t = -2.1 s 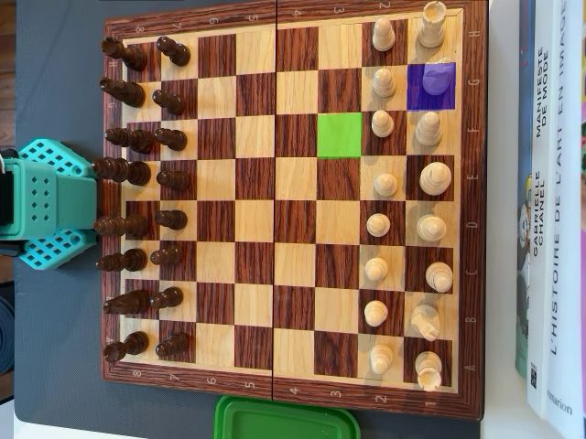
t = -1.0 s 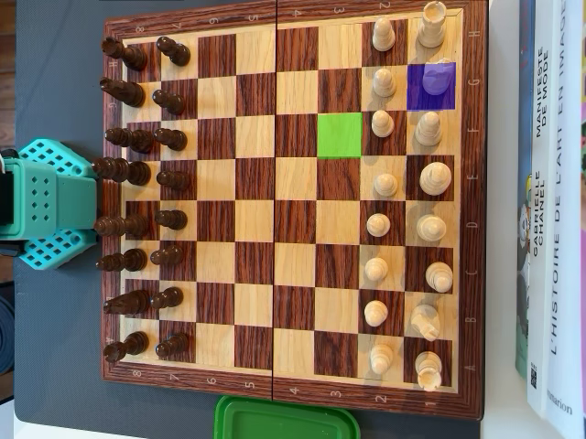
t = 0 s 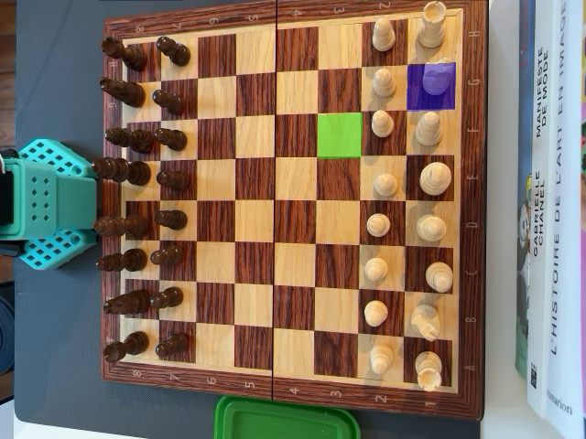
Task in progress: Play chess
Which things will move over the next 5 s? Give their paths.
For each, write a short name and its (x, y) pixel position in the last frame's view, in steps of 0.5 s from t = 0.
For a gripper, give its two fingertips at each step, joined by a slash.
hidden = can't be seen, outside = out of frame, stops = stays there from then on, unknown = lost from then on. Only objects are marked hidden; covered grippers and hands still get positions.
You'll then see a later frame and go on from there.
gripper: outside outside outside outside outside outside (148, 53)/(150, 73) (229, 80)/(231, 96) (211, 82)/(213, 98) (247, 76)/(250, 91) (361, 73)/(364, 86)

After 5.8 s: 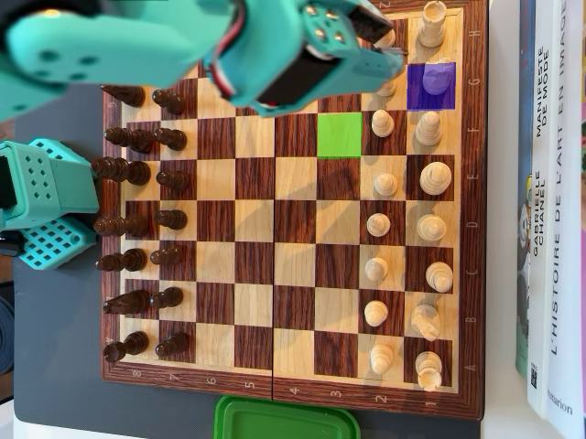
white knight: (437, 78) (437, 78) (437, 78) (437, 78) hidden hidden hidden hidden hidden (433, 70) (406, 65)
gripper: (379, 22)/(384, 34) (404, 25)/(409, 37) (421, 27)/(426, 38) (426, 33)/(436, 55) (438, 30)/(448, 52) (433, 43)/(442, 65) (442, 40)/(451, 63) (441, 40)/(444, 49) (440, 40)/(441, 43) (443, 36)/(444, 38) (431, 22)/(432, 25)

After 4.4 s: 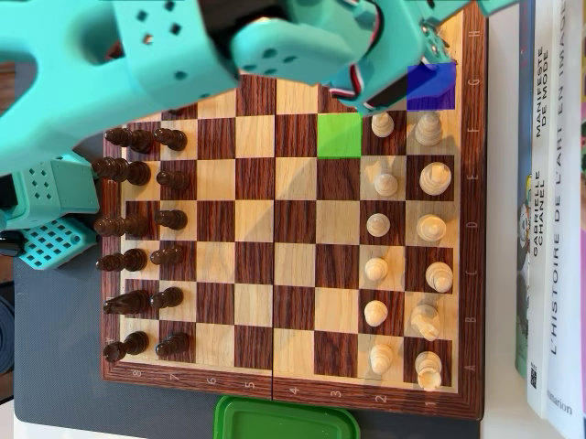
white knight: (439, 70) (412, 66) (384, 61) (338, 96) (329, 111) (331, 117) (333, 124) (334, 130) stops
gripper: (441, 40)/(442, 43) (435, 22)/(436, 24) (390, 25)/(391, 28) (332, 71)/(333, 74) (303, 98)/(304, 101) (324, 100)/(325, 102) (333, 103)/(333, 105) (335, 105)/(336, 107) (337, 109)/(340, 124) (338, 102)/(344, 126) (338, 83)/(346, 115)

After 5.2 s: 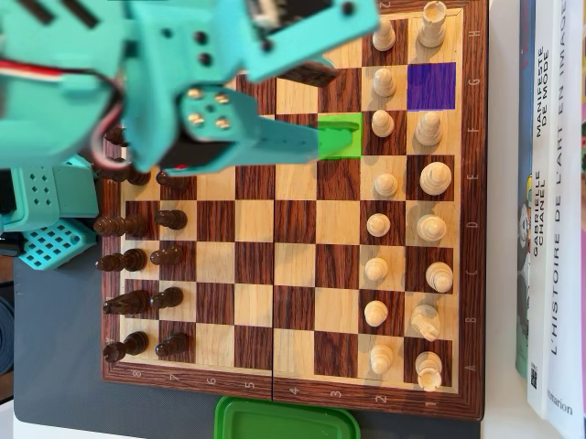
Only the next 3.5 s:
gripper: (331, 65)/(339, 100) (283, 169)/(282, 211) (276, 181)/(273, 227) outside outside outside outside outside

